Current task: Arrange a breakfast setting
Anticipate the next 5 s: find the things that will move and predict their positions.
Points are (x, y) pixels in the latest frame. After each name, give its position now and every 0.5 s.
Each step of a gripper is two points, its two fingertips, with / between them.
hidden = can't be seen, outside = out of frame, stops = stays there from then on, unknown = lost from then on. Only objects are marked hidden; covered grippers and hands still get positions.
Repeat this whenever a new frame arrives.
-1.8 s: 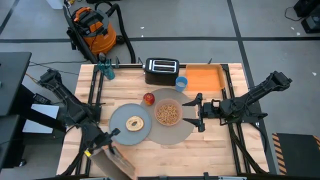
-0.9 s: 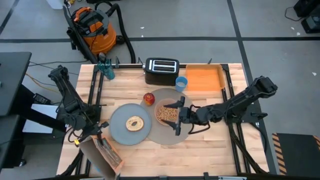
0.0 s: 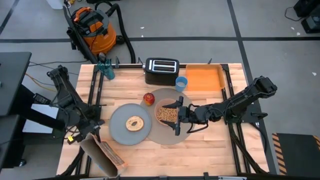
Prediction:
open cardboard cereal box: (103, 156) (101, 152) (106, 148) (104, 147) stops
robot's left gripper: (100, 143)/(91, 149) (101, 137)/(92, 145) (102, 139)/(96, 144) (103, 136)/(95, 144) (100, 134)/(90, 143) (104, 122)/(95, 133) (114, 100)/(113, 111) (126, 73)/(131, 80) (104, 52)/(112, 54) (101, 54)/(112, 55) (98, 57)/(108, 56)
robot's right gripper: (160, 120)/(162, 107) (160, 122)/(162, 108) (160, 122)/(162, 109) (160, 122)/(162, 109) (160, 123)/(162, 109) (160, 123)/(162, 110) (159, 113)/(161, 101) (161, 118)/(162, 105) (166, 127)/(166, 115) (169, 137)/(167, 124) (171, 141)/(168, 128)

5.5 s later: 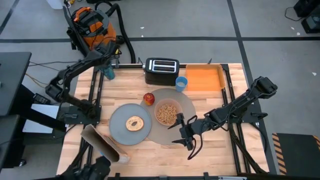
translucent teal cup: (106, 69) (106, 69) (106, 69) (107, 69) (107, 69) (108, 70) (108, 70) (111, 69) (114, 67) stops
robot's left gripper: (97, 56)/(107, 53) (97, 56)/(106, 53) (97, 58)/(106, 55) (97, 57)/(104, 54) (100, 57)/(105, 55) (101, 57)/(105, 55) (100, 56)/(104, 55) (102, 56)/(104, 55) (105, 55)/(105, 55) (108, 53)/(109, 53) (108, 45)/(109, 46)

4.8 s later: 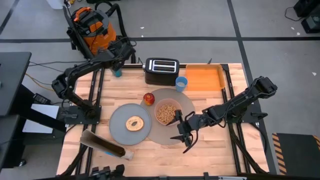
metal spoon: hidden hidden hidden (154, 84) (170, 91) (170, 90) (171, 90) (177, 92) (184, 105) (188, 110) (192, 115)
robot's left gripper: (110, 48)/(111, 48) (106, 39)/(107, 39) (122, 42)/(123, 43) (151, 69)/(152, 70) (163, 79)/(164, 80) (163, 79)/(164, 79) (163, 78)/(165, 80) (135, 70)/(144, 78) (124, 78)/(132, 86) (125, 76)/(132, 84) (126, 78)/(132, 86)
robot's right gripper: (170, 138)/(166, 126) (168, 137)/(164, 124) (162, 125)/(162, 111) (164, 106)/(170, 94) (165, 94)/(169, 87) (166, 90)/(168, 86) (167, 88)/(167, 88) (181, 90)/(182, 89) (181, 107)/(181, 106) (162, 120)/(162, 120) (191, 118)/(192, 118)

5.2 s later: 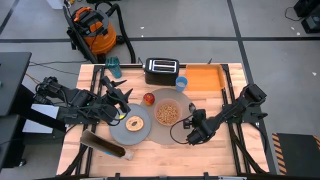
metal spoon: (194, 117) (190, 112) (188, 110) stops
robot's left gripper: (127, 80)/(133, 88) (128, 81)/(133, 89) (128, 81)/(133, 89) (128, 81)/(134, 89) (129, 84)/(134, 92) (132, 92)/(135, 101) (135, 97)/(135, 103) (134, 106)/(134, 108) (129, 108)/(129, 109) stops
robot's right gripper: (194, 119)/(195, 118) (188, 111)/(188, 111) (187, 110)/(188, 110) (188, 110)/(189, 110) (187, 110)/(189, 110) (188, 106)/(190, 105) (175, 115)/(176, 113) (167, 133)/(167, 133) (185, 123)/(185, 123) (200, 104)/(200, 104) (208, 103)/(208, 103)

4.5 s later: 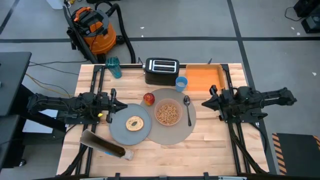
robot's left gripper: (128, 106)/(128, 107) (128, 107)/(128, 108) (128, 109)/(128, 110) (124, 111)/(123, 112) (124, 108)/(124, 108) (124, 105)/(124, 106) stops
robot's right gripper: (200, 104)/(200, 104) (208, 103)/(208, 103) (200, 106)/(200, 105) stops

